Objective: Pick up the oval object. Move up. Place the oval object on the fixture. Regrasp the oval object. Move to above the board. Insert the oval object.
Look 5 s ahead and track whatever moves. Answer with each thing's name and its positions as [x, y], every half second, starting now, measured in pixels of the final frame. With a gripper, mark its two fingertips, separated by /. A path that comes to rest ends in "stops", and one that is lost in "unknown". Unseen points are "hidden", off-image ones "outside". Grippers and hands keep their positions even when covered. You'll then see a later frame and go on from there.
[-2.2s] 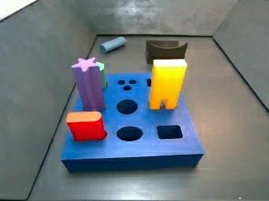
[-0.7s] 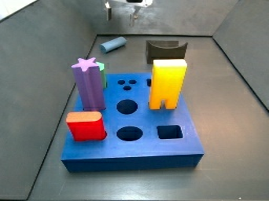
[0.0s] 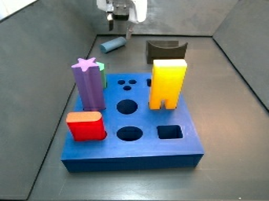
light blue oval peg: [113, 44] [113, 44] [114, 45] [114, 46] [114, 46] [114, 40] [113, 31] [113, 20] [113, 9] [115, 3] [127, 3]
gripper: [128, 38]/[113, 31] [127, 46]/[113, 39] [127, 52]/[114, 44] [123, 50]/[117, 46] [123, 50]/[117, 46] [124, 45]/[118, 42] [124, 36]/[118, 32] [124, 25]/[118, 22] [123, 11]/[117, 9] outside [140, 5]/[128, 4]

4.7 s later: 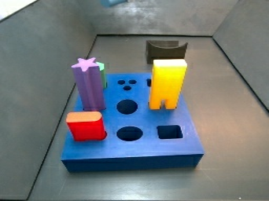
light blue oval peg: [115, 0] [135, 4] [153, 7] [164, 3] hidden hidden [168, 15] [166, 34] [164, 49] stops
gripper: [131, 2]/[121, 1] [147, 7]/[135, 6] [162, 9]/[149, 9] [170, 5]/[157, 6] [173, 2]/[161, 3] [174, 4]/[162, 3] [171, 24]/[160, 23] [171, 42]/[160, 42] [177, 51]/[154, 50] [181, 35]/[156, 35] [184, 20]/[158, 20]

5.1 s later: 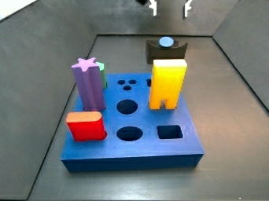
gripper: [185, 18]/[158, 17] [192, 1]/outside [193, 2]/outside [191, 2]/outside outside outside outside [181, 16]/[154, 15] [178, 35]/[153, 35] [178, 45]/[154, 45] [173, 45]/[159, 45]

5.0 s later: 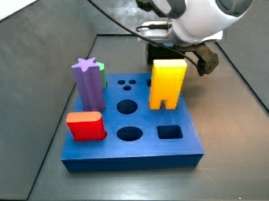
light blue oval peg: [163, 48] [162, 34] [161, 9] hidden hidden hidden hidden hidden hidden hidden [125, 36]
gripper: [173, 45]/[159, 45] [169, 33]/[157, 34] [167, 8]/[154, 10] outside outside outside outside outside outside outside [144, 13]/[110, 12]

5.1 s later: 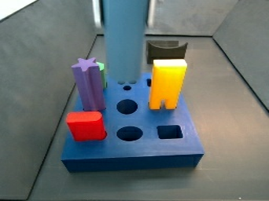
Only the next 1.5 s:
light blue oval peg: [125, 36] [127, 68] [129, 100] [130, 119]
gripper: [145, 25]/[110, 24] [156, 75]/[128, 75] [143, 105]/[119, 106] [141, 116]/[119, 117]

